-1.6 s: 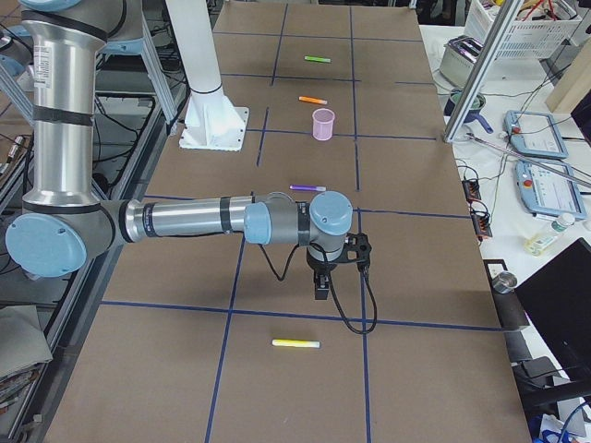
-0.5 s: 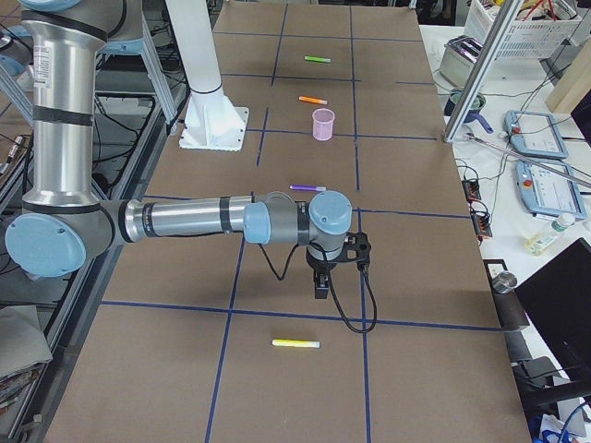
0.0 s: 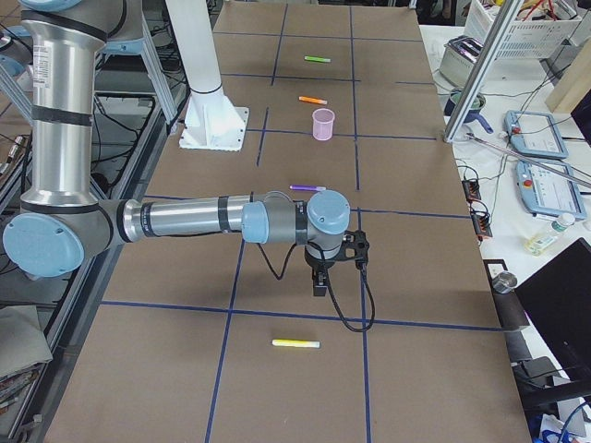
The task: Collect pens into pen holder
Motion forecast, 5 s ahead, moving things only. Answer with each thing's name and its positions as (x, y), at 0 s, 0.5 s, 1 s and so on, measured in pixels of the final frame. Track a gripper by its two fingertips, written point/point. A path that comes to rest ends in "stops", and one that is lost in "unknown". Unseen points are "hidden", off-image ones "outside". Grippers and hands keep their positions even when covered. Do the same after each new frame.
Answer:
green pen: (318, 59) (318, 59) (318, 59) (318, 59) (318, 59) (318, 59) (318, 59) (324, 58) (328, 71) (331, 84) (331, 95)
robot's left gripper: outside/(316, 2) (325, 10)/(320, 16) (324, 37)/(320, 44) (319, 50)/(317, 58) (319, 56)/(316, 63) (318, 59)/(316, 64) (318, 61)/(317, 63) (326, 59)/(325, 61) (338, 63)/(336, 64) (336, 84)/(334, 85) (333, 99)/(332, 101)

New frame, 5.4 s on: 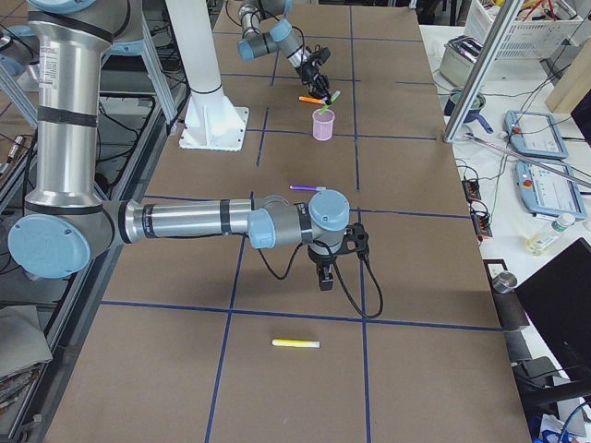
green pen: (329, 102) (326, 115) (323, 124) hidden hidden hidden hidden hidden hidden hidden hidden
robot's left gripper: (331, 103)/(330, 106) (332, 103)/(328, 108) (333, 99)/(326, 110) (346, 89)/(340, 98) (353, 71)/(350, 79) (354, 62)/(351, 70) stops
robot's right gripper: (318, 254)/(323, 284) (318, 254)/(323, 283) (317, 258)/(322, 287) (311, 281)/(314, 312) (307, 311)/(307, 343) (305, 327)/(303, 357) (304, 330)/(302, 359) (302, 329)/(301, 356) (301, 331)/(300, 354) (300, 337)/(299, 351) (299, 337)/(298, 351)

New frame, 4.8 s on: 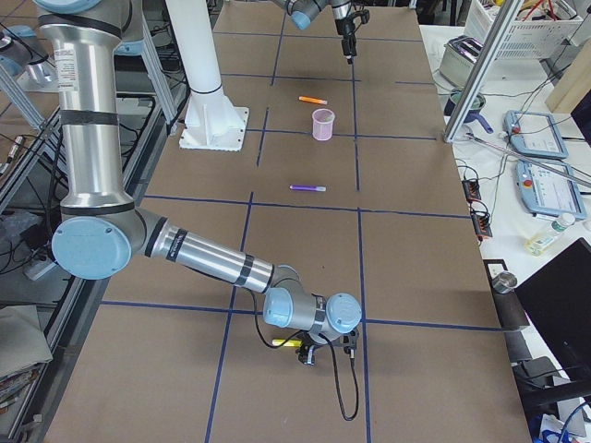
yellow pen: (295, 343) (310, 311) (325, 279) (335, 242) (333, 191) (330, 141) (328, 97) (326, 106) (324, 116) (323, 122) hidden
robot's left gripper: (353, 59)/(350, 66) (353, 58)/(349, 65) (353, 57)/(350, 64) (354, 57)/(350, 64) (354, 57)/(350, 64) (353, 57)/(350, 64) (353, 58)/(350, 64) (353, 58)/(350, 65) (353, 58)/(350, 65) (353, 60)/(350, 67) (343, 73)/(340, 82)
robot's right gripper: (299, 337)/(298, 351) (299, 340)/(299, 346) (318, 309)/(318, 315) (344, 232)/(346, 237) (357, 161)/(359, 165) (346, 112)/(347, 116) (329, 95)/(330, 98) (329, 98)/(330, 102) (328, 98)/(330, 108) (325, 96)/(329, 114) (333, 125)/(337, 144)

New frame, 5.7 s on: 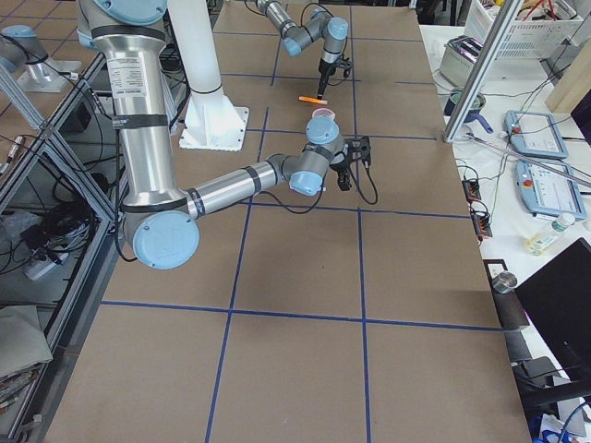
orange pen: (313, 101) (313, 101) (313, 101) (315, 99) (323, 94) (330, 88) (337, 84) (334, 96) (331, 105) (327, 110) (323, 116)
robot's left gripper: (321, 90)/(318, 100) (320, 95)/(317, 104) (319, 97)/(316, 104) (315, 100)/(313, 106) (314, 102)/(313, 104) (324, 94)/(323, 96) (339, 86)/(338, 88) (338, 98)/(337, 99) (332, 104)/(331, 106) (329, 99)/(326, 105) (339, 84)/(335, 91)
robot's right gripper: (348, 162)/(349, 185) (349, 169)/(349, 194) (349, 170)/(349, 195) (350, 169)/(349, 194) (350, 168)/(349, 194) (351, 167)/(351, 192) (352, 165)/(352, 191) (353, 165)/(353, 191) (354, 165)/(354, 191) (354, 166)/(354, 192) (352, 172)/(350, 197)

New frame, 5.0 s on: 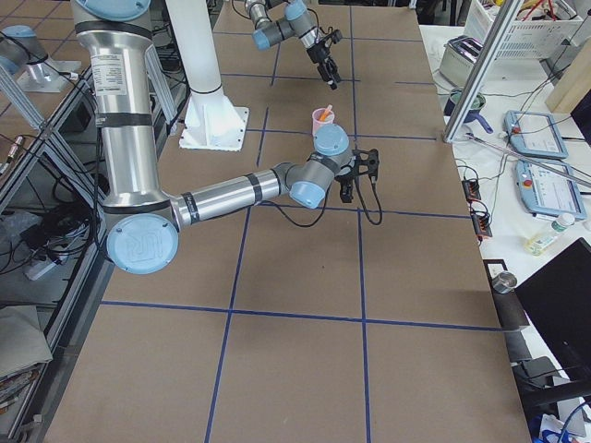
purple pen: hidden hidden (307, 188) (307, 188) (307, 188) (307, 188) (312, 174) (318, 155) (323, 132) (328, 109) (330, 101)
robot's left gripper: (339, 84)/(335, 90) (349, 64)/(347, 70) (350, 59)/(348, 65) stops
robot's right gripper: (351, 172)/(350, 198) (343, 172)/(340, 195) (323, 160)/(321, 179) (309, 173)/(310, 191) (310, 179)/(310, 194) (309, 183)/(309, 193) (311, 182)/(311, 185) (320, 154)/(320, 157) (329, 114)/(330, 117) (330, 99)/(330, 103) (332, 99)/(332, 102)

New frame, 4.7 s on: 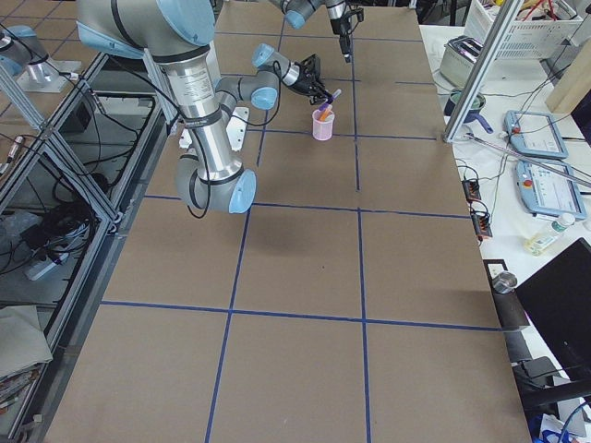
purple pen: (330, 101) (330, 102) hidden hidden hidden hidden hidden (324, 119) stops
robot's left gripper: (349, 57)/(348, 64) (348, 58)/(347, 64) (348, 58)/(347, 64) (349, 57)/(347, 64) (349, 47)/(345, 56) (349, 21)/(344, 30) (344, 1)/(341, 9) outside/(333, 7) outside/(334, 4) outside/(336, 2) outside/(330, 4)
robot's right gripper: (331, 99)/(331, 102) (332, 100)/(332, 103) (330, 101)/(331, 108) (326, 89)/(328, 106) (340, 114)/(344, 131) (360, 159)/(367, 178) (370, 209)/(376, 233) (370, 240)/(372, 270) (361, 249)/(362, 279) (347, 247)/(350, 276) (343, 248)/(345, 277)

